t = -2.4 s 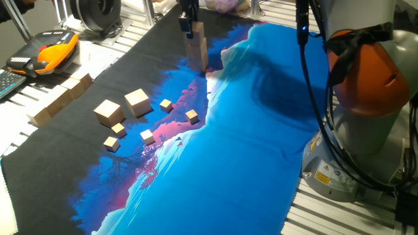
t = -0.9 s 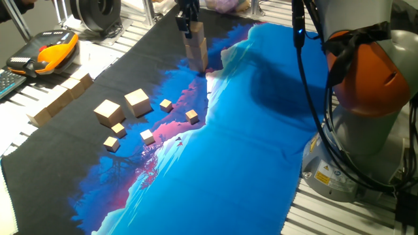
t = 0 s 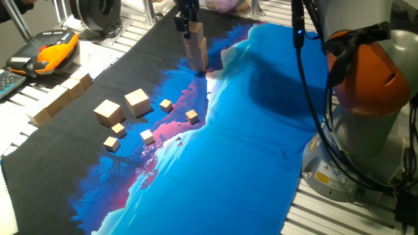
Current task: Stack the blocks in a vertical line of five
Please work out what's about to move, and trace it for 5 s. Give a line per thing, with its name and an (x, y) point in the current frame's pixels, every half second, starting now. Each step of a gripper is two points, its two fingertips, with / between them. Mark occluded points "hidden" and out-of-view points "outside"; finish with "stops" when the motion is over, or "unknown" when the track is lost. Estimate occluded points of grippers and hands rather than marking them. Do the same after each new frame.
gripper: (188, 37)/(195, 27) (186, 34)/(194, 23) (182, 27)/(190, 15) (168, 28)/(174, 20) (159, 39)/(161, 36) (160, 39)/(160, 39) (160, 39)/(160, 39) (157, 40)/(159, 38) (140, 51)/(149, 44) (131, 72)/(147, 62) (123, 88)/(141, 78)

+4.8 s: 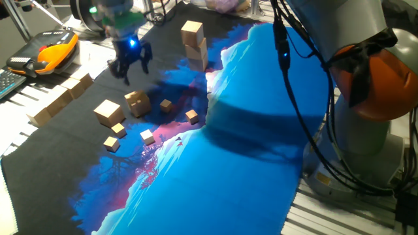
large wooden cube: (138, 103) (138, 103) (138, 103) (138, 103) (138, 103) (140, 103) (144, 94) (149, 80) (155, 58) (157, 48) (157, 44)
gripper: (127, 83)/(144, 73) (121, 90)/(140, 81) (122, 92)/(141, 83) (122, 96)/(145, 83) (124, 100)/(147, 88) (129, 102)/(145, 92) (130, 97)/(144, 88) (139, 79)/(152, 70) (147, 57)/(158, 49) (147, 45)/(158, 35) (147, 45)/(158, 34)

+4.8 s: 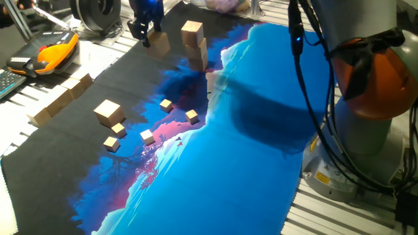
large wooden cube: (157, 44) (157, 44) (162, 29) (170, 16) (180, 11) (185, 12) (186, 14) (187, 16) (187, 17) (190, 16) (192, 15)
gripper: (147, 45)/(158, 34) (147, 45)/(158, 34) (153, 33)/(163, 23) (162, 12)/(171, 2) (172, 9)/outside (178, 11)/(185, 1) (181, 16)/(187, 6) (181, 17)/(187, 7) (181, 17)/(187, 7) (181, 17)/(188, 7) (186, 15)/(192, 6)

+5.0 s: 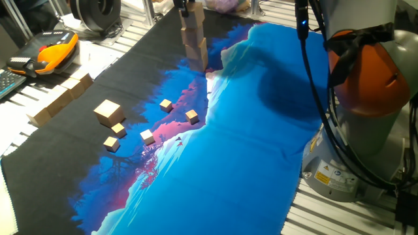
gripper: (186, 15)/(192, 6) (185, 16)/(191, 7) (185, 17)/(191, 7) (185, 18)/(191, 8) (185, 19)/(192, 9) (185, 19)/(192, 9) (185, 18)/(192, 9) (185, 18)/(192, 8) (184, 17)/(193, 6) (182, 14)/(192, 2) (177, 15)/(187, 4)

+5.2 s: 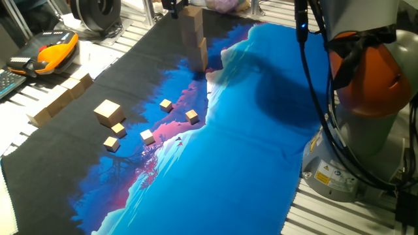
gripper: (175, 16)/(186, 5) (179, 14)/(184, 8) (181, 12)/(182, 11) (182, 12)/(182, 12) (181, 13)/(183, 10) (178, 14)/(185, 5) (177, 14)/(186, 2) (177, 13)/(186, 3) (176, 13)/(187, 3) (185, 4)/outside (182, 16)/(193, 9)

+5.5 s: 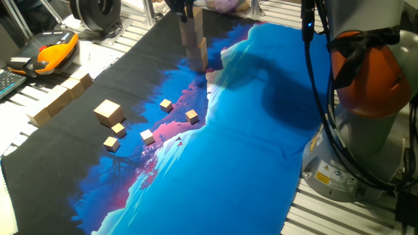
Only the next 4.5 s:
gripper: (184, 21)/(191, 16) (187, 30)/(187, 30) (189, 40)/(189, 40) (189, 40)/(189, 40) (187, 40)/(187, 40) (168, 52)/(174, 49) (157, 72)/(164, 69) (156, 76)/(156, 76) (156, 76)/(156, 76) (147, 82)/(150, 80)

